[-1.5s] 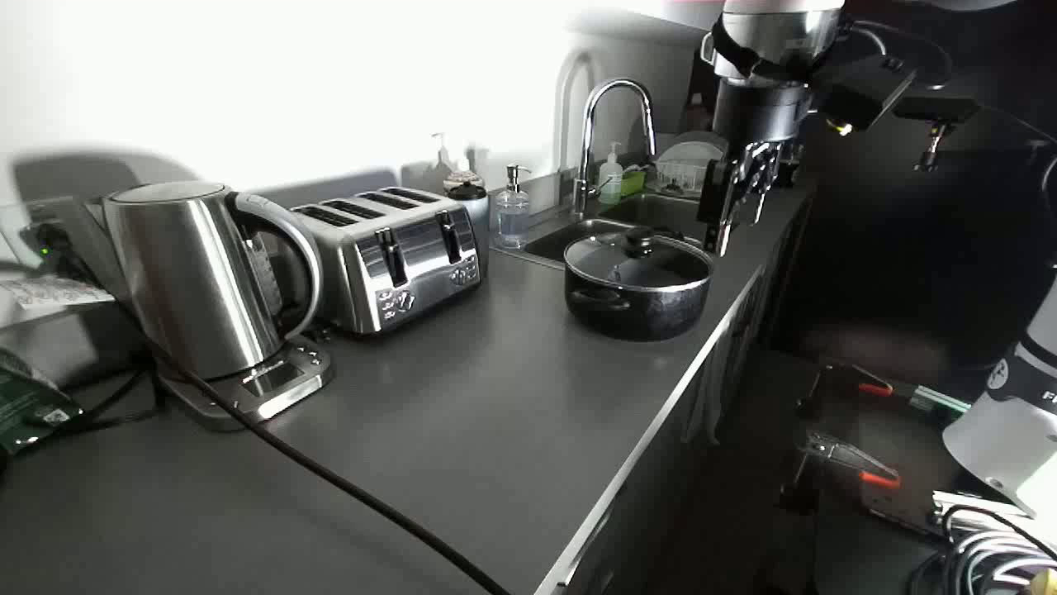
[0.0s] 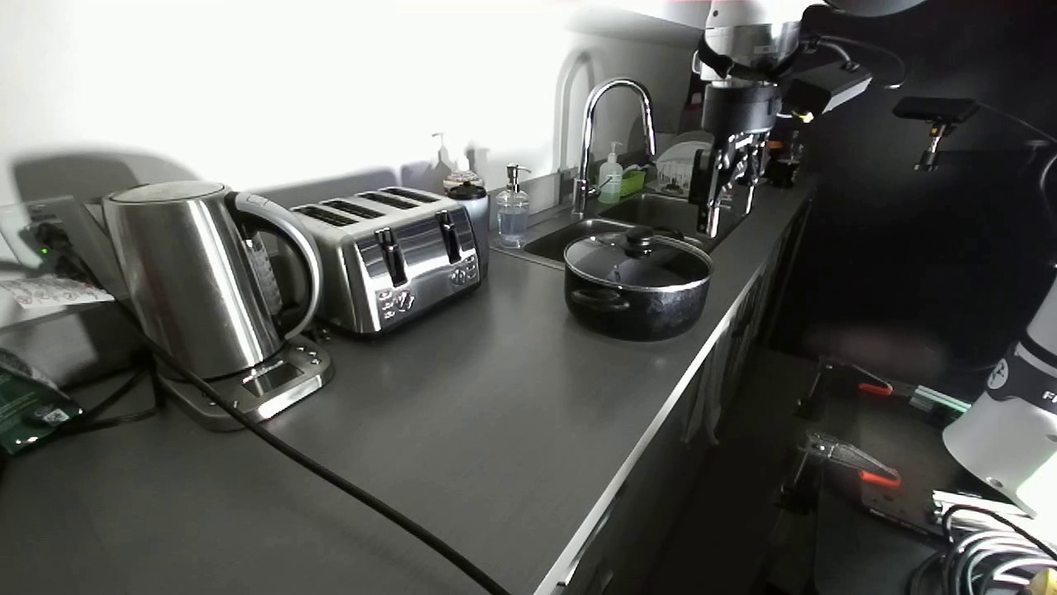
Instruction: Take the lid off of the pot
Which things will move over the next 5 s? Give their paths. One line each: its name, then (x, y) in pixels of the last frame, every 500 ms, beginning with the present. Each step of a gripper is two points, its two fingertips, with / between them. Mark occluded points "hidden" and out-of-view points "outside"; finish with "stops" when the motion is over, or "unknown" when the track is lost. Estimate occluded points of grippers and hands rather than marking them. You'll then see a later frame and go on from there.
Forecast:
glass pot lid: (637, 259) (637, 259) (637, 259) (637, 259) (637, 259) (637, 259) (636, 259) (636, 259) (636, 259) (647, 243) (654, 230)
gripper: (734, 213)/(702, 235) (718, 207)/(688, 224) (700, 211)/(672, 228) (685, 216)/(657, 233) (676, 223)/(648, 239) (668, 225)/(639, 241) (665, 230)/(636, 246) (651, 238)/(636, 247) (650, 238)/(637, 246) (659, 221)/(648, 229) (668, 203)/(660, 212)

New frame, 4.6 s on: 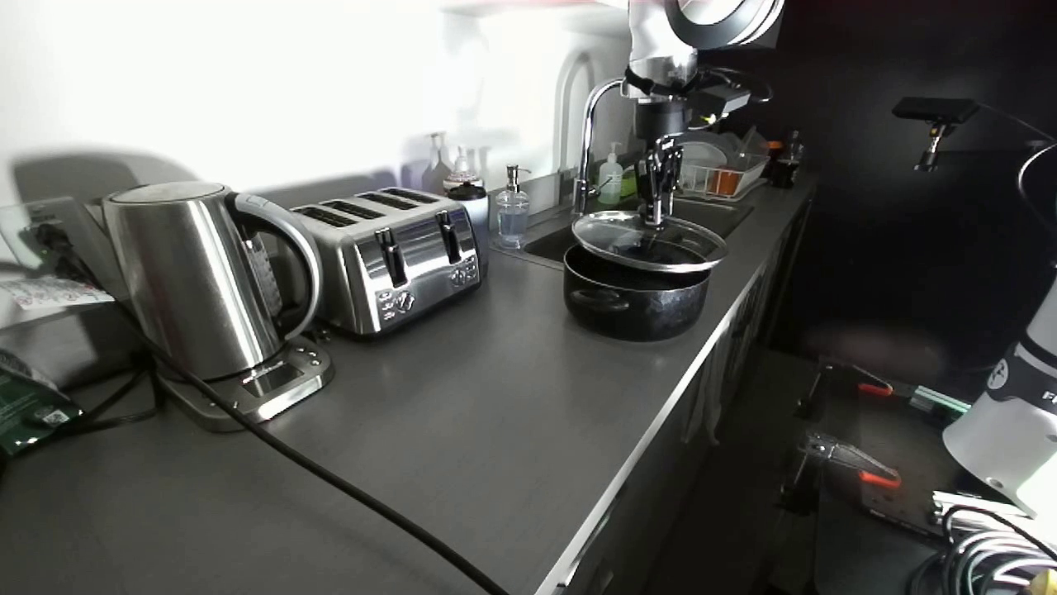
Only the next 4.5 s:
glass pot lid: (649, 240) (653, 234) (649, 262) (648, 305) (630, 347) (590, 383) (558, 395) (549, 395) (552, 399) (555, 403)
gripper: (663, 215)/(652, 223) (667, 203)/(659, 213) (653, 220)/(653, 235) (656, 256)/(667, 281) (630, 287)/(643, 317) (588, 332)/(597, 361) (556, 349)/(559, 375) (550, 353)/(550, 377) (557, 357)/(558, 381) (570, 340)/(572, 380)

